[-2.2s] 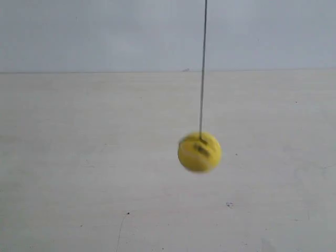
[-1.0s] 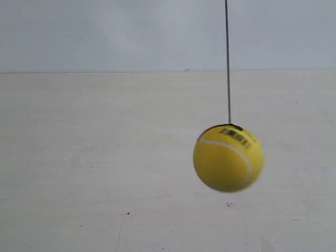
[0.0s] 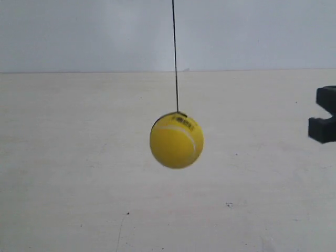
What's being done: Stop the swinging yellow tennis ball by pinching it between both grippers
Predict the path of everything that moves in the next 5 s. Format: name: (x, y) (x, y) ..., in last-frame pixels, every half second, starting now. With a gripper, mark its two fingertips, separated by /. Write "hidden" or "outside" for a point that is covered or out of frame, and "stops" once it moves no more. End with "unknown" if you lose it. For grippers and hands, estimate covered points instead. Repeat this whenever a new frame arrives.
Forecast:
yellow tennis ball: (176, 140) (157, 84) (182, 72) (135, 108) (219, 100) (165, 94) (204, 108) (180, 103) (174, 97) (180, 104) (177, 111)
robot's left gripper: outside (14, 8)/(17, 10) outside/(59, 0) (94, 4)/(95, 6) (106, 18)/(107, 20) (121, 41)/(121, 43) (122, 51)/(122, 53) (124, 61)/(124, 62) (124, 61)/(124, 63) (138, 69)/(138, 71) (138, 71)/(138, 73)
robot's right gripper: (321, 94)/(321, 94) (264, 130)/(264, 130) (218, 175)/(218, 175) (209, 164)/(209, 164) (173, 164)/(173, 164) (166, 152)/(166, 152) (159, 138)/(159, 138) (160, 135)/(160, 135) (187, 108)/(187, 108) (219, 82)/(219, 82) (251, 77)/(251, 77)

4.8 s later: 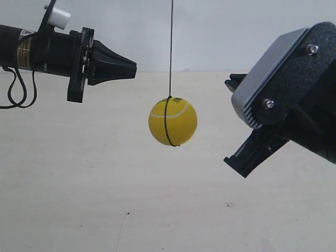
yellow tennis ball: (173, 121) (183, 96) (176, 108) (173, 105) (180, 109) (178, 113) (182, 101) (175, 110) (176, 106) (178, 103) (175, 112)
robot's left gripper: (138, 70)/(138, 72) (138, 71)/(138, 73) (138, 71)/(138, 73) (145, 83)/(145, 85) (148, 84)/(147, 86) (161, 97)/(161, 99) (161, 97)/(161, 99) (161, 97)/(161, 99) (162, 98)/(162, 99) stops
robot's right gripper: (231, 79)/(231, 79) (256, 67)/(256, 67) (244, 81)/(244, 81) (212, 106)/(212, 106) (210, 105)/(210, 105) (198, 108)/(198, 108) (196, 105)/(196, 105) (199, 106)/(199, 106) (196, 104)/(196, 104) stops

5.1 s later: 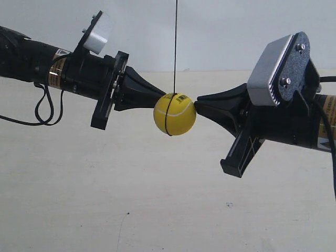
yellow tennis ball: (175, 114) (175, 111) (175, 111) (175, 112) (180, 108) (182, 105) (181, 109) (181, 108) (181, 107) (180, 105) (177, 114)
robot's left gripper: (167, 100)/(167, 102) (172, 103)/(171, 105) (172, 103)/(171, 105) (172, 103)/(171, 105) (159, 96)/(159, 98) (151, 92)/(151, 94) (127, 73)/(127, 75) outside outside outside outside
robot's right gripper: (195, 104)/(195, 104) (195, 104)/(195, 104) (195, 104)/(195, 104) (195, 104)/(195, 104) (203, 103)/(203, 103) (205, 102)/(205, 102) (223, 74)/(223, 74) outside outside outside outside

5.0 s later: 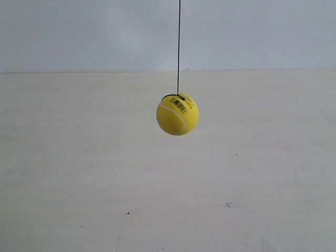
yellow tennis ball: (177, 114) (181, 108) (177, 114) (182, 105) (180, 137) (180, 132) (180, 127) (180, 132) (172, 116) (177, 130) (172, 126)

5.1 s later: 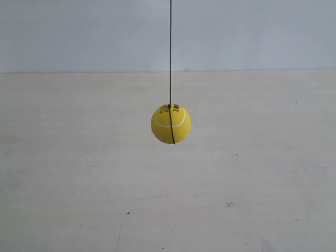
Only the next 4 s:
yellow tennis ball: (171, 124) (172, 132) (173, 135) (171, 123) (169, 136) (169, 145) (170, 152) (168, 148) (171, 157)

